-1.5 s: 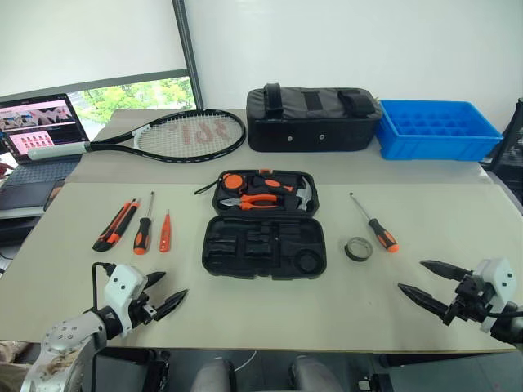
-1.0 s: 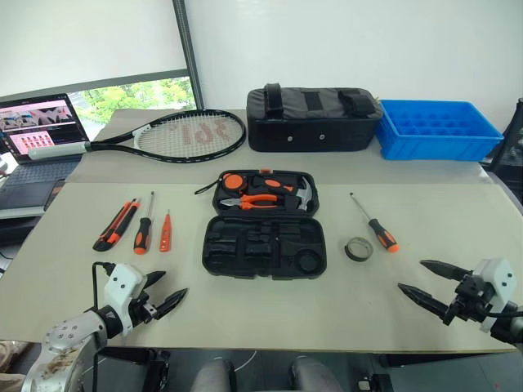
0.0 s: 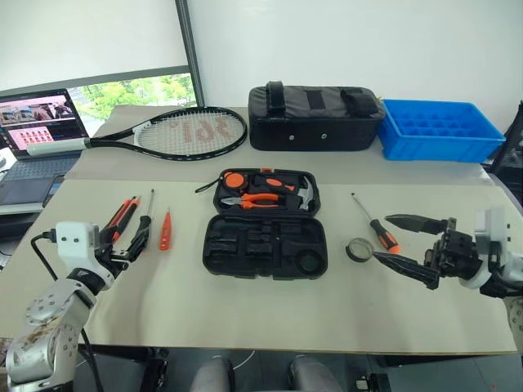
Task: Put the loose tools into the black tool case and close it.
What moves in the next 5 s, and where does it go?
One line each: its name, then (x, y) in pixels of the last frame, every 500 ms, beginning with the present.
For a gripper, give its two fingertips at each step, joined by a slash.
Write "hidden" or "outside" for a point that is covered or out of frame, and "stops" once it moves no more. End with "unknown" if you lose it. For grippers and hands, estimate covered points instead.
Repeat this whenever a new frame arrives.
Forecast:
black and orange screwdriver: (144, 228) (146, 226) (148, 225) (149, 225) (153, 185) (255, 223) (256, 223) (255, 222) (253, 223) stops
orange and black utility knife: (117, 224) (119, 222) (121, 221) (122, 220) (126, 218) hidden (123, 220) (123, 220) hidden (127, 220) (127, 220)
left gripper: (117, 226)/(149, 227) (120, 230)/(151, 231) (124, 233)/(154, 235) (136, 235)/(155, 237) (139, 197)/(157, 202) (234, 217)/(233, 230) (241, 214)/(237, 228) (241, 212)/(237, 227) (251, 212)/(246, 229) (268, 220)/(266, 225) (265, 220)/(263, 225)
right gripper: (385, 218)/(373, 254) (381, 221)/(372, 259) (378, 225)/(371, 264) (380, 230)/(373, 269) (387, 230)/(379, 268) (409, 238)/(395, 273) (420, 242)/(401, 277) (417, 231)/(398, 266) (415, 229)/(395, 264) (413, 228)/(393, 262) (408, 229)/(386, 261)

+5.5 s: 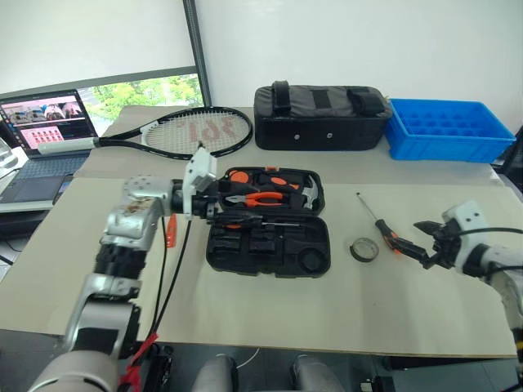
black and orange screwdriver: (384, 229) (348, 222) (312, 215) (297, 225) (289, 233) (289, 233) (293, 234) (291, 234) (294, 234) (296, 234) (299, 235)
orange voltage tester pen: (172, 229) (170, 229) (168, 229) (168, 228) (166, 229) (167, 229) (169, 227) (168, 228) (171, 228) (174, 222) (240, 219)
orange and black utility knife: hidden hidden hidden hidden (119, 220) (119, 220) (122, 219) (119, 219) (123, 220) (125, 218) (129, 215)
left gripper: (260, 189)/(262, 218) (231, 202)/(238, 234) (203, 214)/(214, 249) (196, 218)/(209, 254) (192, 219)/(207, 254) (190, 221)/(203, 255) (163, 217)/(186, 243) (148, 223)/(179, 228) (157, 228)/(188, 229) (166, 225)/(182, 224) (226, 217)/(231, 229)
right gripper: (413, 225)/(387, 239) (371, 219)/(357, 234) (328, 214)/(327, 228) (309, 207)/(305, 225) (294, 194)/(288, 219) (281, 220)/(279, 228) (287, 215)/(284, 228) (331, 208)/(329, 240) (368, 195)/(366, 230) (376, 191)/(376, 226) (378, 192)/(379, 226)

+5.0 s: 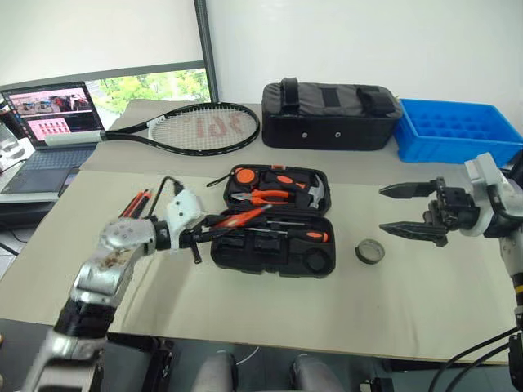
orange voltage tester pen: (240, 219) (248, 234) (248, 234) (247, 238) stops
left gripper: (226, 217)/(231, 229) (238, 225)/(234, 238) (239, 226)/(235, 238) (248, 218)/(241, 239) (256, 204)/(255, 228) (255, 230)/(254, 240) (256, 240)/(255, 244) (257, 235)/(255, 238) (257, 234)/(254, 237) (212, 215)/(220, 222) (138, 185)/(162, 196)
right gripper: (378, 192)/(379, 226) (387, 203)/(388, 238) (391, 203)/(392, 240) (389, 204)/(389, 241) (386, 205)/(387, 242) (385, 206)/(385, 242) (385, 206)/(386, 243) (385, 204)/(385, 241) (385, 204)/(385, 241) (381, 203)/(382, 240) (375, 199)/(376, 236)

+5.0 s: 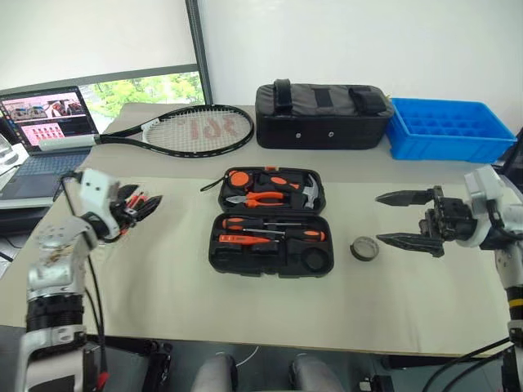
orange and black utility knife: (124, 218) (127, 216) (128, 216) (176, 226) (237, 237) (262, 251) (260, 254) (258, 257) (257, 259) stops
left gripper: (138, 185)/(162, 196) (108, 219)/(132, 225) (115, 223)/(141, 230) (161, 228)/(176, 238) (216, 234)/(221, 250) (247, 241)/(245, 258) (257, 237)/(254, 254) (266, 232)/(263, 251) (276, 244)/(272, 253) (271, 252)/(268, 257) (263, 231)/(259, 248)
right gripper: (375, 199)/(376, 236) (369, 198)/(370, 235) (369, 198)/(370, 235) (375, 203)/(375, 240) (381, 208)/(382, 245) (388, 212)/(388, 251) (389, 212)/(388, 251) (390, 211)/(389, 251) (387, 210)/(386, 249) (380, 213)/(380, 251) (362, 236)/(359, 270)

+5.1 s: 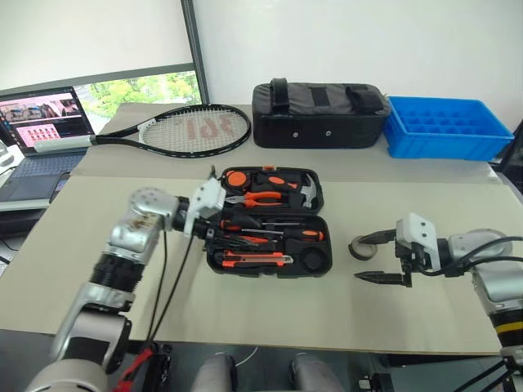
black and orange screwdriver: (294, 234) (294, 234) (293, 234) (295, 234) (293, 235) (293, 235) (294, 235) (294, 234) (294, 230) (294, 224) hidden
roll of black tape: (363, 248) (360, 244) (346, 239) (314, 254) (313, 258) (313, 260) (314, 259) (314, 259) (315, 254) (315, 247) (315, 250)
black tool case: (270, 224) (269, 224) (269, 224) (270, 224) (269, 224) (268, 224) (268, 222) (269, 221) (270, 213) (271, 209) (271, 231)
left gripper: (261, 225)/(257, 246) (249, 217)/(243, 259) (242, 223)/(240, 267) (231, 219)/(233, 262) (220, 200)/(228, 231) (201, 184)/(217, 189) (207, 188)/(218, 192) (213, 192)/(220, 195) (213, 190)/(217, 194) (210, 190)/(212, 198) (206, 198)/(212, 220)
right gripper: (358, 241)/(354, 275) (356, 237)/(354, 258) (342, 240)/(342, 250) (312, 247)/(311, 263) (316, 213)/(322, 242) (323, 192)/(321, 198) (322, 192)/(320, 198) (321, 191)/(319, 198) (323, 186)/(321, 192) (329, 185)/(326, 193) (336, 209)/(330, 228)

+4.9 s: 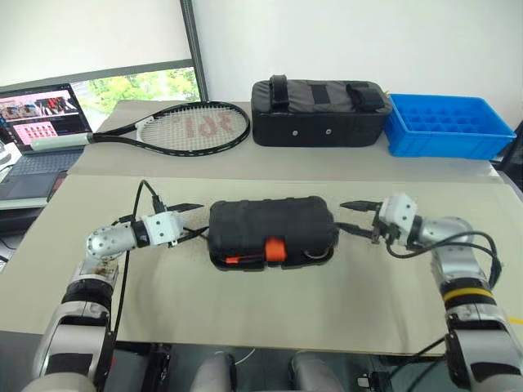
black tool case: (272, 233) (267, 225) (263, 210) (265, 209) (264, 210) (263, 210) (263, 210) (263, 210) (262, 209) (260, 209) (257, 210)
left gripper: (204, 206)/(209, 227) (213, 167)/(223, 191) (241, 156)/(250, 183) (262, 195)/(269, 217) (265, 202)/(271, 215) (265, 202)/(271, 215) (265, 202)/(271, 215) (265, 202)/(272, 215) (265, 202)/(272, 215) (246, 201)/(256, 217) (214, 201)/(228, 220)
right gripper: (340, 205)/(334, 224) (320, 224)/(313, 243) (315, 212)/(306, 230) (318, 226)/(304, 239) (298, 235)/(283, 245) (293, 231)/(280, 237) (294, 229)/(281, 236) (292, 229)/(281, 234) (290, 231)/(283, 234) (309, 230)/(300, 236) (342, 230)/(327, 241)

